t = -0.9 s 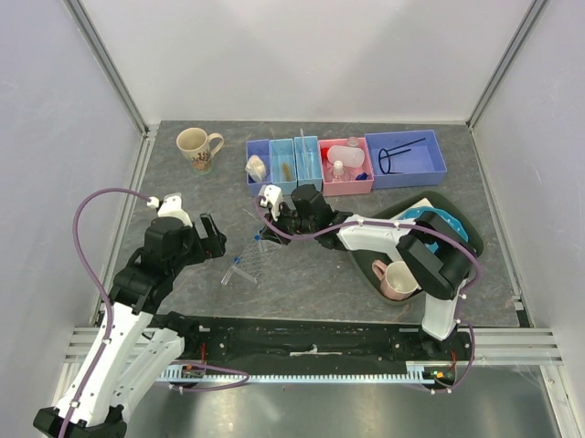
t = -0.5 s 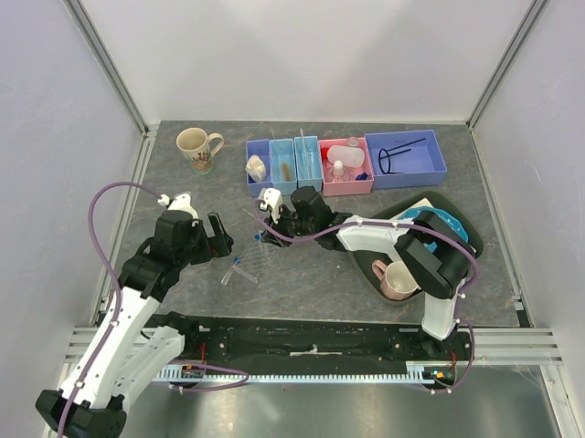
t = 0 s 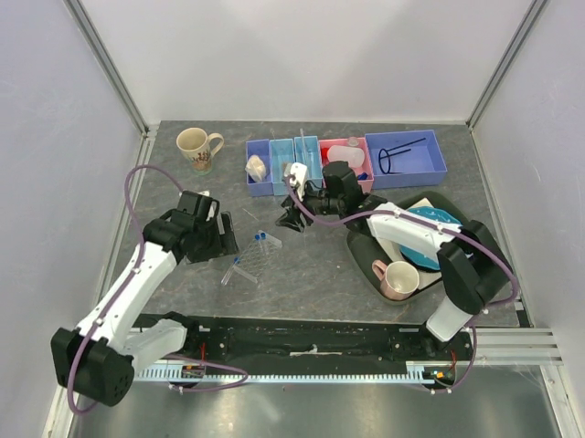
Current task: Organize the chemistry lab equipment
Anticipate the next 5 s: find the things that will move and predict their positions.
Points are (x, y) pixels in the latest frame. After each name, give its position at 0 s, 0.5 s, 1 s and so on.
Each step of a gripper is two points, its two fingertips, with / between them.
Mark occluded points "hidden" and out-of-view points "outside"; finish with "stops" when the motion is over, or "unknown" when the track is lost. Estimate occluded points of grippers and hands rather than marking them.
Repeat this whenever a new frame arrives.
clear test tube rack: (257, 257) (257, 257) (264, 249) (266, 246) stops
blue-capped test tube: (229, 272) (229, 272) (229, 270) (236, 264) (246, 256) (257, 247) (261, 241) (263, 243) (262, 241) (266, 238) (270, 235)
blue-capped test tube: (260, 245) (260, 245) (267, 236) stops
blue-capped test tube: (264, 244) (264, 244) (271, 235) stops
robot's left gripper: (209, 258)/(236, 251) (220, 276)/(239, 272) (222, 276)/(239, 273) (230, 269)/(235, 269) (234, 270)/(236, 269) (257, 245)/(259, 245) (260, 236)/(262, 236) (265, 239)/(266, 240) (261, 239)/(263, 240) (254, 236)/(271, 241) (244, 231)/(267, 237)
robot's right gripper: (276, 223)/(281, 206) (287, 214)/(291, 197) (288, 212)/(292, 195) (289, 211)/(293, 195) (291, 217)/(293, 200) (279, 217)/(282, 203) (262, 226)/(266, 218) (259, 229)/(263, 224) (255, 230)/(256, 229) (256, 231)/(256, 230) (264, 217)/(265, 216)

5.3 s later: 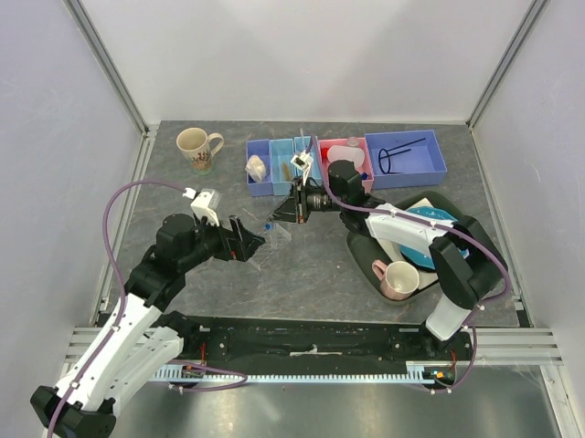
robot's left gripper: (238, 234)/(262, 238) (213, 244)/(241, 239) (199, 244)/(227, 238) (198, 245)/(227, 239) (198, 245)/(226, 239) (198, 245)/(226, 239) (199, 245)/(227, 239) (199, 247)/(227, 241) (208, 250)/(235, 245) (215, 230)/(243, 228) (199, 190)/(229, 194)
robot's right gripper: (269, 217)/(269, 216) (262, 231)/(263, 228) (259, 230)/(260, 228) (256, 228)/(256, 226) (256, 228)/(256, 226) (256, 227)/(257, 225) (259, 231)/(260, 229) (261, 234)/(262, 229) (263, 238)/(264, 229) (317, 182)/(326, 166) (403, 134)/(438, 128)

